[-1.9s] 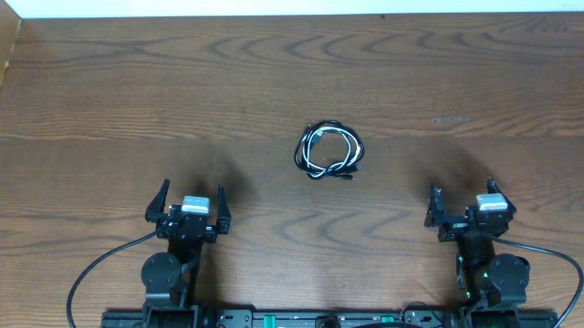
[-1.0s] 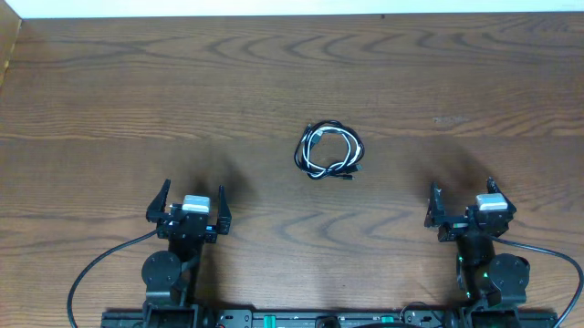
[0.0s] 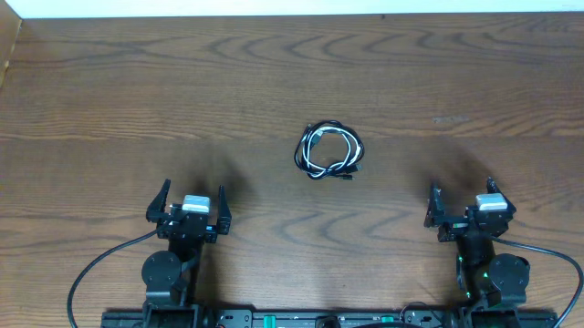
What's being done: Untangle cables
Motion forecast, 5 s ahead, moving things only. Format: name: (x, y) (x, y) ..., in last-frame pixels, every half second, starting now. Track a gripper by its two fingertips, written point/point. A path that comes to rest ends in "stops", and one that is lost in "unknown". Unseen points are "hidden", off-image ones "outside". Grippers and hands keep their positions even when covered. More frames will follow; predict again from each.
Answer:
robot's left gripper: (171, 182)/(221, 190) (171, 182)/(221, 190) (171, 182)/(221, 190) (173, 181)/(223, 187) (164, 175)/(219, 185) (191, 148)/(240, 167) (255, 125)/(294, 146) (288, 139)/(313, 154) (322, 157)/(341, 174) (325, 164)/(337, 176) (329, 170)/(330, 171)
robot's right gripper: (432, 185)/(485, 181) (432, 185)/(484, 181) (432, 184)/(483, 181) (419, 188)/(468, 178) (419, 186)/(470, 171) (418, 160)/(468, 142) (396, 128)/(437, 113) (389, 131)/(427, 120) (390, 133)/(427, 122) stops

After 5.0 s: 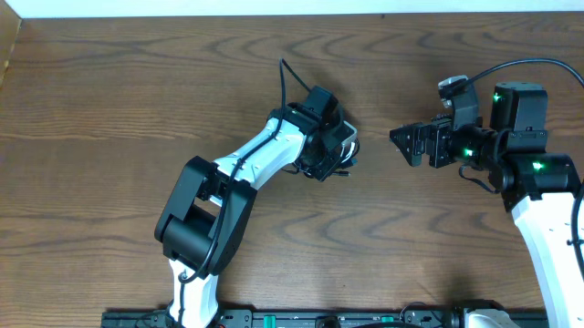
white cable: (328, 149) (323, 127) (330, 124) (340, 129) (339, 114) (338, 95) (341, 88) (340, 88) (338, 86) (340, 91) (351, 120)
long black cable: (327, 149) (323, 129) (329, 127) (337, 132) (335, 120) (334, 102) (339, 93) (341, 93) (339, 89) (338, 91) (345, 115)
short black cable: (328, 149) (326, 128) (332, 125) (342, 130) (339, 118) (337, 100) (342, 92) (343, 92) (341, 89) (342, 93) (358, 117)
robot's left gripper: (329, 170)/(330, 170) (329, 131)/(331, 131) (325, 121)/(327, 121) (340, 131)/(341, 131) (340, 113)/(341, 113) (323, 86)/(324, 85) (339, 85)/(339, 83) (341, 88)/(342, 87) (343, 87)/(344, 86) (332, 62)/(333, 61) (287, 76)/(288, 75)
robot's right gripper: (391, 134)/(429, 123) (394, 114)/(428, 114) (398, 109)/(410, 113) (375, 109)/(378, 110) (332, 124)/(334, 125) (347, 111)/(365, 117) (345, 92)/(364, 100) (335, 79)/(353, 84) (318, 80)/(334, 84) (338, 102)/(350, 109) (384, 143)/(384, 143)

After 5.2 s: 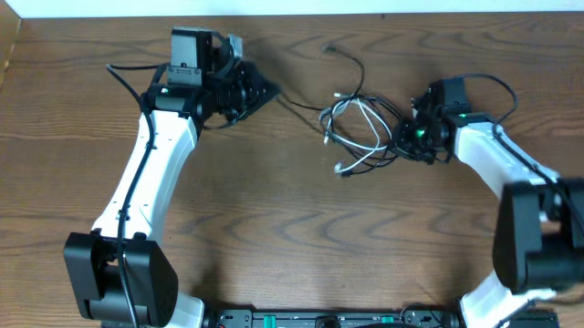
white cable: (355, 129) (377, 156) (372, 155) (369, 154) (349, 150) (311, 145) (277, 136) (266, 107) (255, 99) (276, 110) (292, 106)
long black cable: (347, 123) (356, 153) (356, 153) (358, 153) (359, 150) (360, 148) (356, 151) (351, 123) (346, 122) (324, 155) (326, 153)
short black cable: (363, 126) (372, 144) (374, 145) (374, 146) (374, 149) (376, 157) (387, 159) (404, 139) (398, 137) (329, 169) (331, 169)
robot's left gripper: (274, 92)/(275, 91) (290, 130)/(320, 129) (341, 138)/(365, 144) (375, 157)/(388, 162) (356, 154)/(357, 154) (260, 117)/(262, 117) (213, 115)/(215, 114) (162, 78)/(164, 77) (173, 66)/(174, 65) (289, 66)/(291, 67) (304, 47)/(305, 47)
robot's right gripper: (389, 145)/(389, 145) (397, 153)/(397, 153) (391, 149)/(391, 149) (391, 147)/(391, 147) (402, 151)/(402, 151) (446, 159)/(446, 159) (465, 158)/(465, 158) (513, 115)/(513, 115) (528, 112)/(528, 113) (442, 103)/(478, 118) (371, 105)/(400, 93)

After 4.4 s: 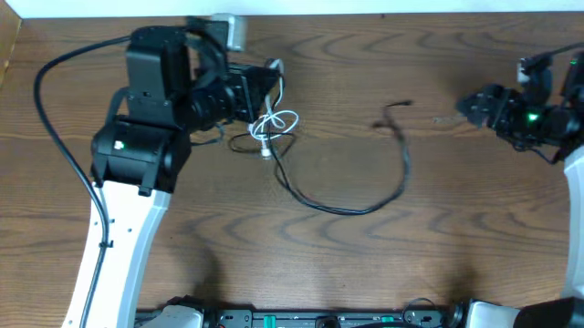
white cable: (273, 111) (288, 107) (304, 102) (293, 86) (272, 73) (278, 94) (291, 106) (333, 111) (367, 96) (422, 77) (422, 74)
long black cable: (324, 155) (326, 153) (328, 151) (316, 135) (292, 128) (293, 133) (299, 135) (309, 137) (319, 136) (334, 135) (348, 136)
short black cable: (328, 169) (330, 169) (332, 169) (322, 159) (311, 146) (312, 147) (313, 148) (314, 148) (318, 147) (329, 144) (340, 145)
robot's left gripper: (277, 72)/(279, 72) (302, 47)/(304, 48) (310, 43)/(311, 43) outside outside outside (308, 16)/(308, 15) (300, 93)/(306, 90) (258, 119)/(269, 116) (261, 125)/(272, 122) (262, 123)/(272, 121)
robot's right gripper: (454, 103)/(486, 118) (383, 104)/(415, 95) (331, 122)/(351, 108) (335, 116)/(353, 102) (337, 114)/(341, 91) (321, 103)/(310, 61) (286, 94)/(283, 71) (340, 76)/(340, 76) (383, 41)/(383, 41) outside outside

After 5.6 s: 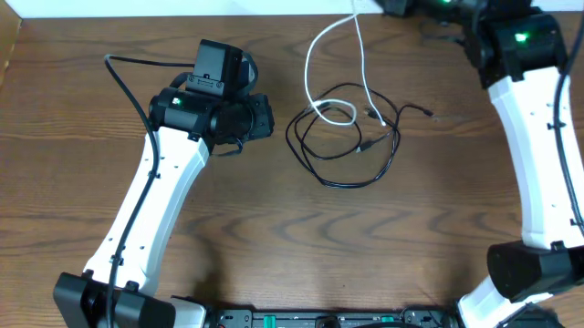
white cable: (343, 77) (397, 83) (451, 89) (419, 75) (504, 44) (545, 81) (562, 97) stops
long black cable: (351, 135) (349, 133) (347, 130) (348, 130) (348, 130) (348, 130) (348, 130) (348, 130) (347, 129) (347, 126) (325, 106)
short black cable: (342, 146) (342, 144) (341, 143) (341, 143) (341, 143) (341, 143) (341, 143) (341, 143) (341, 143) (341, 144) (325, 124)
robot's left gripper: (262, 123)/(273, 121) (262, 123)/(273, 121) (262, 121)/(273, 119) (262, 121)/(273, 119) (262, 121)/(273, 119) (262, 120)/(274, 118) (262, 113)/(279, 110) (305, 101)/(321, 105) (304, 90)/(322, 98) (306, 94)/(307, 94) (304, 32)/(306, 33)
robot's right gripper: outside outside (507, 11)/(507, 11) outside outside outside (576, 39)/outside (486, 27)/(518, 51) (444, 46)/(475, 62) (435, 47)/(467, 62) (430, 48)/(461, 61)

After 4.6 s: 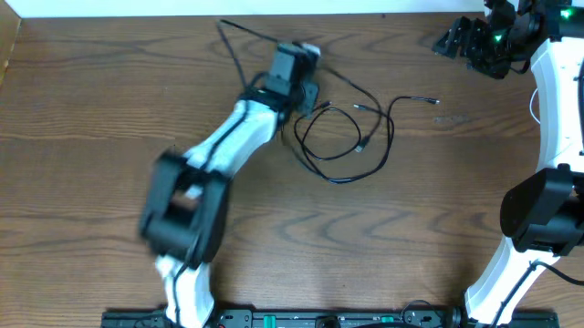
long black cable: (347, 126) (320, 101) (294, 106) (281, 116) (284, 118) (289, 107) (306, 77) (297, 108) (289, 138) (318, 145) (340, 146)
short black cable: (341, 144) (321, 119) (306, 146) (297, 167) (298, 160) (336, 130) (429, 64) (495, 85) (562, 107) (562, 140) (559, 171)
robot's left gripper: (304, 82)/(306, 82) (297, 26)/(299, 28) outside outside outside (285, 23)/(287, 24) (175, 60)/(177, 60) (103, 81)/(105, 80) (144, 80)/(146, 80) (211, 73)/(213, 73) (229, 69)/(231, 69)
robot's right gripper: (435, 47)/(467, 62) (426, 52)/(456, 63) (373, 82)/(399, 82) (329, 121)/(348, 109) (272, 143)/(288, 133) (306, 132)/(306, 132) (449, 8)/(449, 8) outside outside outside outside

